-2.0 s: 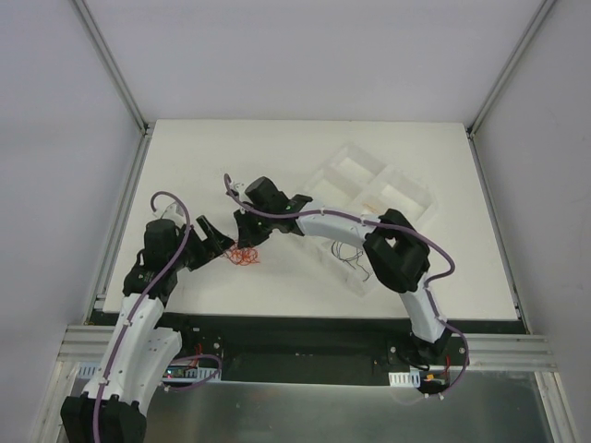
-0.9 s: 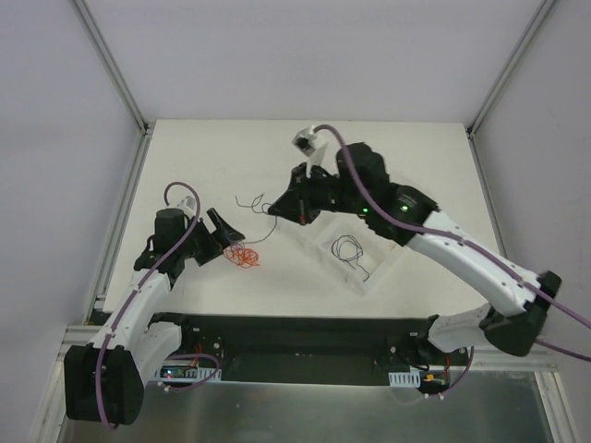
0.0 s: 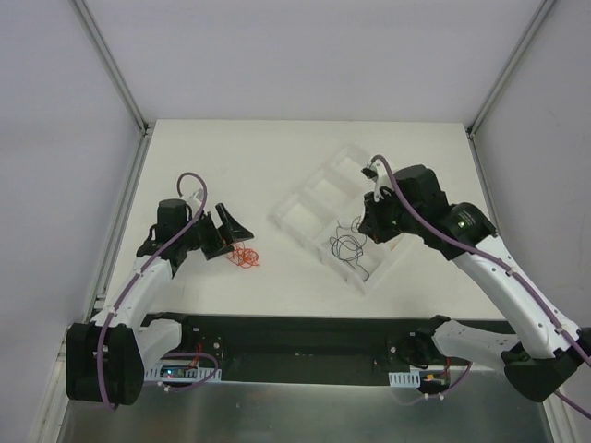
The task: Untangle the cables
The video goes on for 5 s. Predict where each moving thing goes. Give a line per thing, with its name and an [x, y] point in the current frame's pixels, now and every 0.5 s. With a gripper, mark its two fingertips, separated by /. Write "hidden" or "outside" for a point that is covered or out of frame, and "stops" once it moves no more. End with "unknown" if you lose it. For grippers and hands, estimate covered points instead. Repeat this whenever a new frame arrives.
dark purple cable: [350, 237] [347, 246] stops
long orange cable: [243, 257] [243, 257] [243, 257] [244, 255] [248, 250] [248, 246] [249, 251] [256, 251] [250, 255] [236, 248] [244, 253]
short orange cable: [243, 258] [243, 258] [243, 258] [244, 256] [248, 251] [248, 248] [250, 254] [263, 256] [246, 268] [240, 261] [246, 266]
robot's left gripper: [234, 246]/[252, 233] [236, 243]/[253, 231] [229, 252]/[249, 238] [224, 253]/[240, 242] [234, 244]/[235, 243] [238, 243]/[239, 242] [237, 241]/[238, 241] [219, 219]/[220, 219] [217, 219]/[218, 218] [226, 217]/[228, 217] [229, 218]/[230, 218]
robot's right gripper: [361, 228]/[361, 228] [362, 236]/[362, 236] [348, 244]/[361, 237] [328, 239]/[345, 231] [255, 256]/[272, 249] [246, 247]/[260, 243] [258, 257]/[258, 257] [282, 263]/[282, 263] [286, 269]/[299, 261] [252, 250]/[266, 239] [231, 248]/[239, 241]

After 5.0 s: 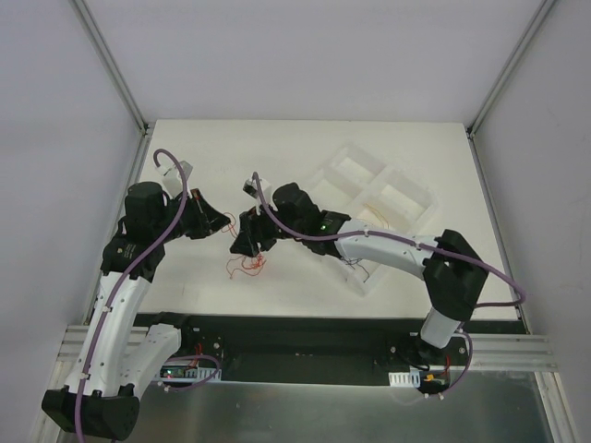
long orange cable: [244, 253] [245, 254] [258, 251] [262, 252] [265, 249] [263, 248] [269, 251] [266, 253] [267, 251] [272, 247] [273, 246]
short orange cable: [246, 266] [248, 268] [256, 265] [259, 266] [262, 263] [262, 263] [268, 268] [266, 272] [268, 272] [275, 266] [272, 266]
robot's left gripper: [229, 218]/[230, 218] [228, 220]/[232, 220] [234, 238]/[254, 236] [252, 236]/[270, 237] [261, 230]/[273, 231] [249, 233]/[264, 236] [266, 229]/[281, 234] [250, 237]/[269, 243] [241, 233]/[262, 240] [246, 226]/[265, 238] [258, 222]/[275, 234]
robot's right gripper: [232, 249]/[241, 240] [243, 254]/[243, 254] [261, 245]/[261, 245] [264, 243]/[264, 243] [269, 240]/[269, 240] [265, 239]/[265, 239] [261, 240]/[261, 240] [266, 233]/[266, 233] [268, 230]/[268, 230] [268, 230]/[268, 230] [265, 233]/[265, 233]

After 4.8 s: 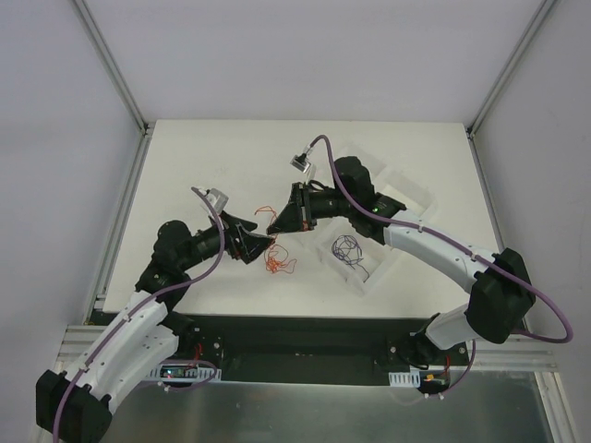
long orange cable: [275, 246] [269, 247] [277, 231] [284, 228] [280, 244] [269, 246] [264, 243] [263, 211] [268, 197] [270, 198] [266, 192]
short orange cable: [279, 263] [258, 271] [236, 260] [227, 254] [257, 263] [266, 267] [264, 268] [257, 248] [260, 232] [269, 232] [268, 235]
robot's left gripper: [257, 224]/[273, 237] [254, 216]/[260, 217] [212, 222]/[213, 222] [206, 215]/[209, 215] [224, 219]/[244, 227] [260, 225]/[273, 243] [271, 230]/[275, 236] [268, 261]/[270, 262] [251, 248]/[260, 251] [246, 224]/[267, 234] [257, 221]/[266, 223]
robot's right gripper: [268, 231]/[268, 231] [257, 244]/[257, 244] [284, 230]/[284, 230] [313, 219]/[313, 219] [288, 224]/[288, 224] [267, 219]/[267, 219] [262, 217]/[262, 217] [262, 162]/[262, 162] [269, 168]/[269, 168] [273, 172]/[273, 172] [268, 165]/[268, 165]

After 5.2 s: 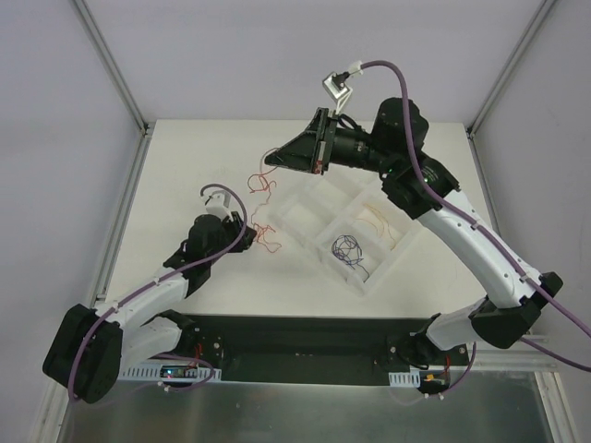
long orange cable: [262, 186] [308, 187] [314, 178] [300, 169] [297, 168] [302, 166] [319, 161] [373, 155] [336, 175] [329, 186] [317, 201]
short orange cable: [265, 237] [301, 277] [329, 271] [297, 249] [292, 243] [282, 241] [253, 240] [232, 251] [233, 248] stops
robot's left gripper: [250, 231]/[255, 230] [231, 248]/[234, 247] [249, 226]/[269, 231] [266, 223]/[283, 234] [267, 228]/[282, 234] [293, 237]/[297, 239] [247, 236]/[248, 236] [218, 256]/[218, 256] [225, 243]/[226, 243] [228, 241]/[228, 241] [229, 237]/[230, 237]
robot's right gripper: [266, 158]/[266, 158] [310, 118]/[310, 118] [317, 120]/[317, 120] [304, 111]/[304, 111] [299, 109]/[299, 109] [298, 110]/[298, 110] [350, 109]/[350, 109] [379, 99]/[379, 99] [358, 133]/[358, 133] [342, 143]/[342, 143] [318, 165]/[318, 165]

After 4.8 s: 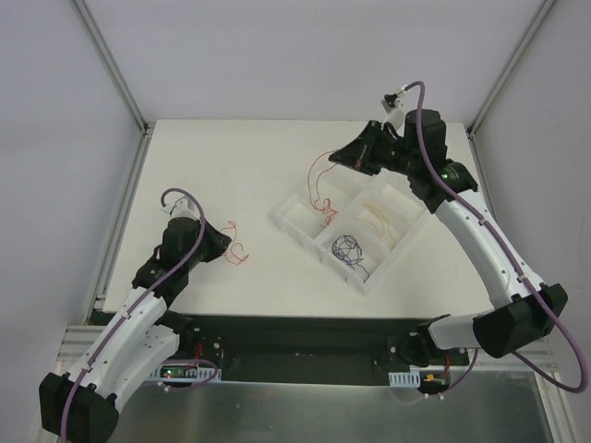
long orange cable: [323, 195] [308, 210] [308, 215] stops
short orange cable: [235, 246] [235, 245] [234, 244] [234, 243] [242, 236] [252, 239] [260, 243] [265, 239] [299, 199] [305, 196] [299, 208]
robot's left gripper: [228, 238]/[229, 237] [229, 237]/[230, 237] [229, 235]/[230, 235] [228, 236]/[229, 236] [234, 229]/[235, 228] [251, 229]/[252, 229] [257, 233]/[258, 233] [257, 235]/[259, 234] [241, 228]/[262, 228] stops
robot's right gripper: [330, 157]/[330, 157] [307, 182]/[307, 182] [311, 187]/[311, 187] [315, 211]/[315, 211] [314, 219]/[333, 216] [283, 231]/[300, 218] [256, 226]/[268, 224] [259, 223]/[259, 223] [297, 172]/[297, 172] [306, 175]/[306, 175] [308, 208]/[313, 208]

